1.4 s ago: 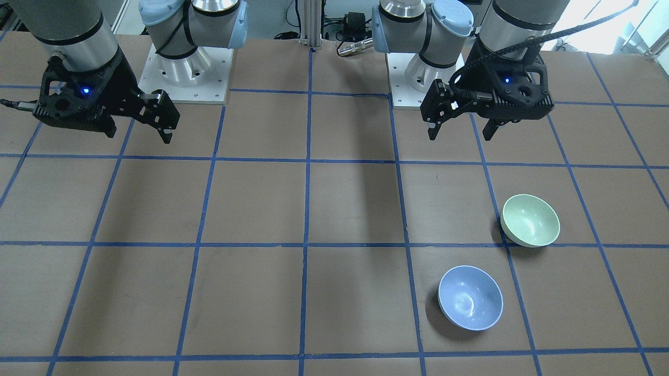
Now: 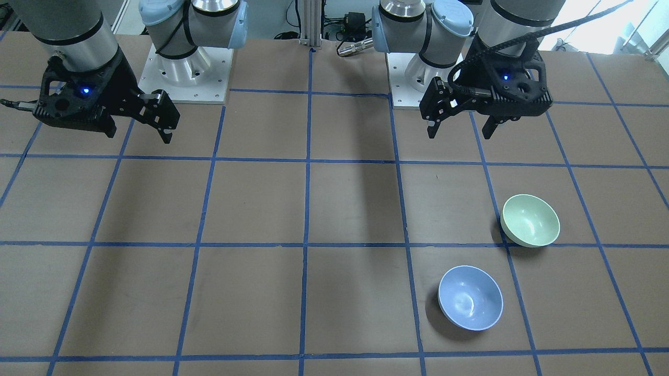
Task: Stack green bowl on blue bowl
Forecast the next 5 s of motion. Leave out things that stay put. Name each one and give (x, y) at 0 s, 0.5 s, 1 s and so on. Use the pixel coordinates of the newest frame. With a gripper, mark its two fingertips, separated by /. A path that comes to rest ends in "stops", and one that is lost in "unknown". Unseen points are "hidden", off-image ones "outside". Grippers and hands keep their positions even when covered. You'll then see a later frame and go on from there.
robot's left gripper: (481, 137)/(432, 135) (482, 136)/(432, 135) (490, 134)/(440, 133) (540, 140)/(491, 143) (598, 151)/(553, 154) (607, 189)/(568, 191) (586, 215)/(551, 217) (570, 225)/(539, 225) (551, 224)/(524, 224) (549, 224)/(525, 222) (538, 223)/(530, 222)

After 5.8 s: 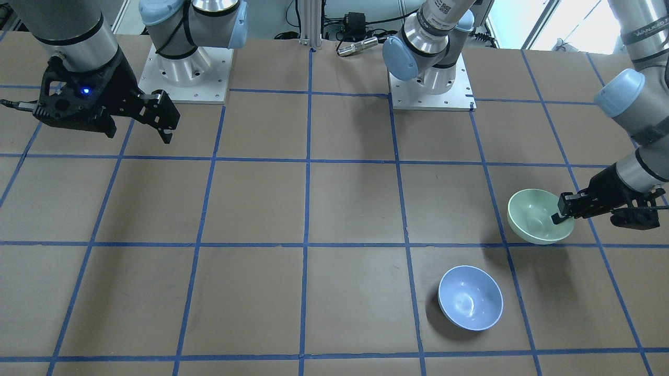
green bowl: (540, 216) (545, 236) (523, 265) (499, 295) (490, 295) (481, 295) (475, 296) stops
robot's left gripper: (554, 223)/(552, 222) (560, 238)/(558, 238) (528, 266)/(526, 266) (511, 289)/(509, 289) (501, 292)/(499, 293) (499, 292)/(497, 292) (507, 289)/(489, 293) (520, 279)/(498, 284) (532, 229)/(494, 233) (495, 172)/(444, 173) (488, 133)/(434, 131)

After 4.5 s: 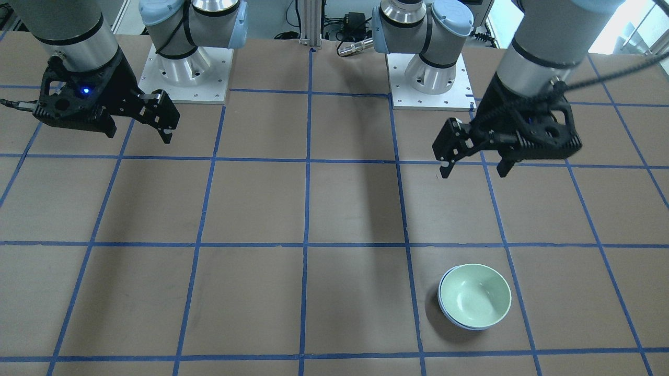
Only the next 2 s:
robot's left gripper: (496, 174)/(445, 174) (487, 133)/(434, 131) (494, 131)/(440, 128) stops

